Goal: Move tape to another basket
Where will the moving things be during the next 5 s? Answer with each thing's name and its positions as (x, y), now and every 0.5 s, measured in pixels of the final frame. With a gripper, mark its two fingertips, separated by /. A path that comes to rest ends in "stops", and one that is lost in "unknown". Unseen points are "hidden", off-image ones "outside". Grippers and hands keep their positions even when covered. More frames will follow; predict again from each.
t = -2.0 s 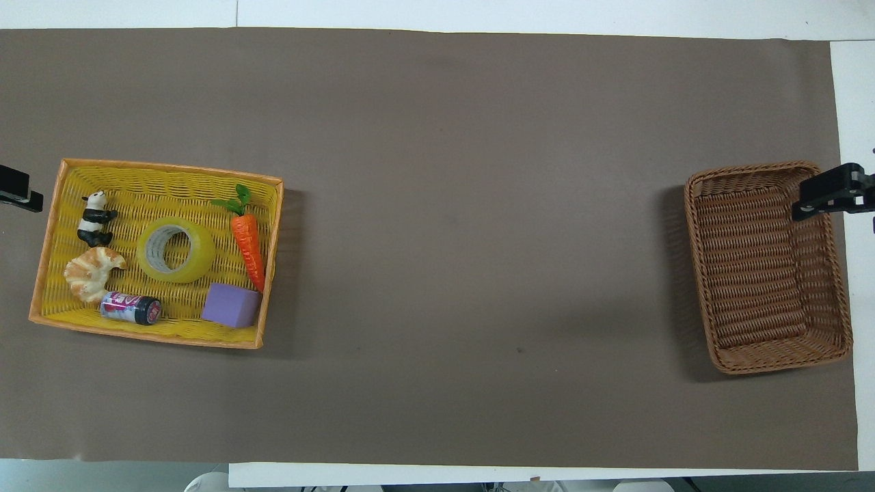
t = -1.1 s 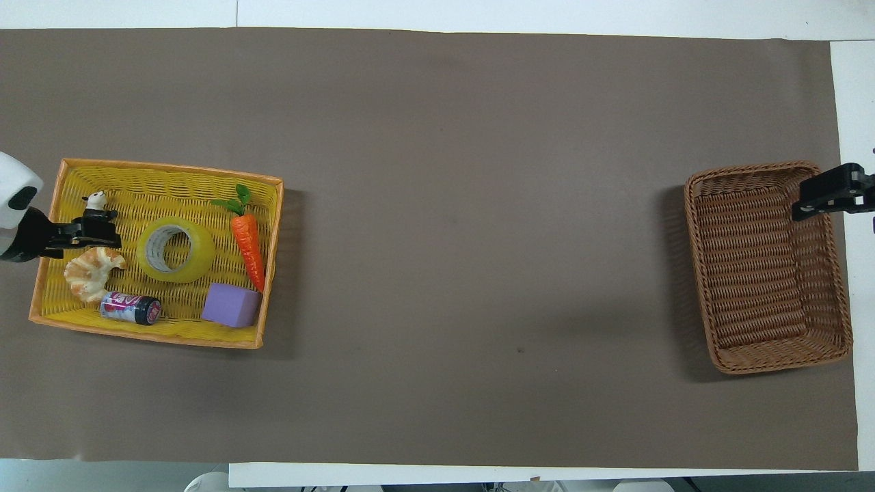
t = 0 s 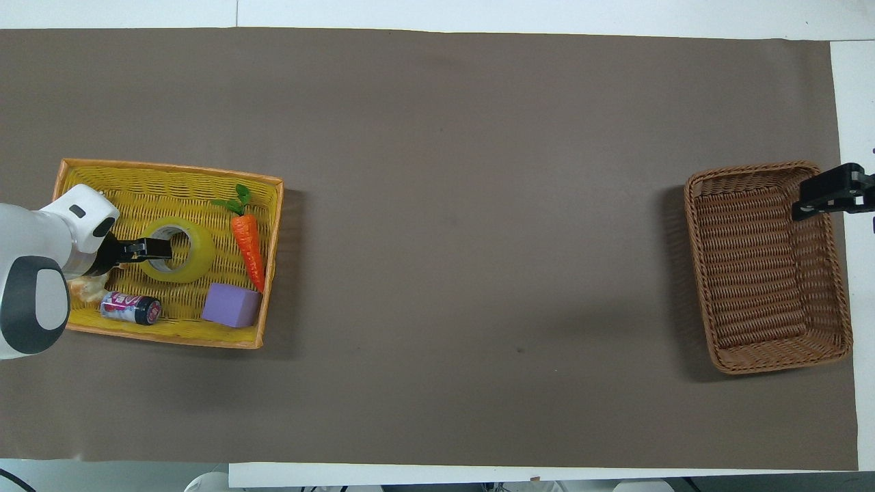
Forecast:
yellow tape roll: (175, 250) (175, 250) (179, 254) (178, 215) (287, 185) (355, 188) (350, 177) stops
robot's left gripper: (165, 252)/(116, 259) (177, 265)/(131, 271) (164, 261)/(151, 262) (160, 220)/(148, 221) (271, 195)/(259, 199) (338, 199)/(326, 205) (334, 190)/(323, 196) stops
robot's right gripper: (873, 226)/(798, 213) (873, 226)/(798, 213) (873, 226)/(798, 213) (873, 226)/(798, 213) (873, 244)/(797, 231) (821, 235)/(768, 233) (650, 199)/(614, 197) (502, 168)/(470, 152) (428, 176)/(394, 155) (405, 174)/(370, 152) (399, 171)/(363, 151)

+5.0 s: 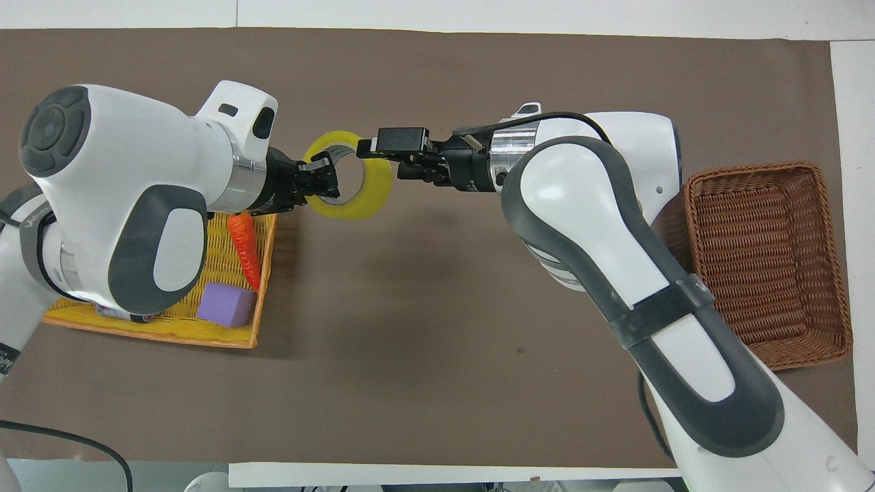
yellow tape roll: (346, 175) (344, 174) (343, 172) (342, 171) (343, 171) (412, 170) (533, 168) (721, 218) (773, 275) (749, 289) (748, 284)
robot's left gripper: (331, 189)/(320, 195) (331, 187)/(319, 194) (330, 187)/(319, 193) (329, 186)/(317, 192) (334, 181)/(312, 194) (279, 149)/(227, 184) (90, 146)/(38, 177) (16, 179)/outside (13, 182)/outside (16, 181)/outside (14, 185)/outside
robot's right gripper: (398, 172)/(362, 152) (384, 184)/(345, 165) (379, 180)/(349, 165) (376, 177)/(354, 168) (377, 177)/(355, 167) (390, 167)/(368, 156) (503, 158)/(488, 145) (757, 224)/(749, 215) (806, 279)/(799, 277) (766, 284)/(760, 290) (768, 276)/(760, 282)

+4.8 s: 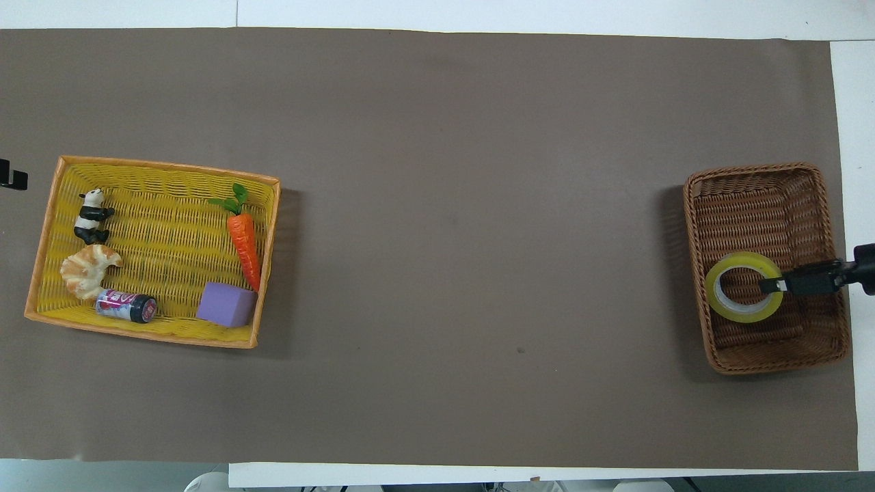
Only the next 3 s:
robot's left gripper: (18, 181)/outside (18, 200)/outside (44, 215)/outside (69, 218)/outside stops
robot's right gripper: (764, 282)/(758, 288) (801, 257)/(780, 271) (845, 204)/(801, 226) (854, 224)/(789, 231) outside/(831, 222) outside/(829, 222) unknown

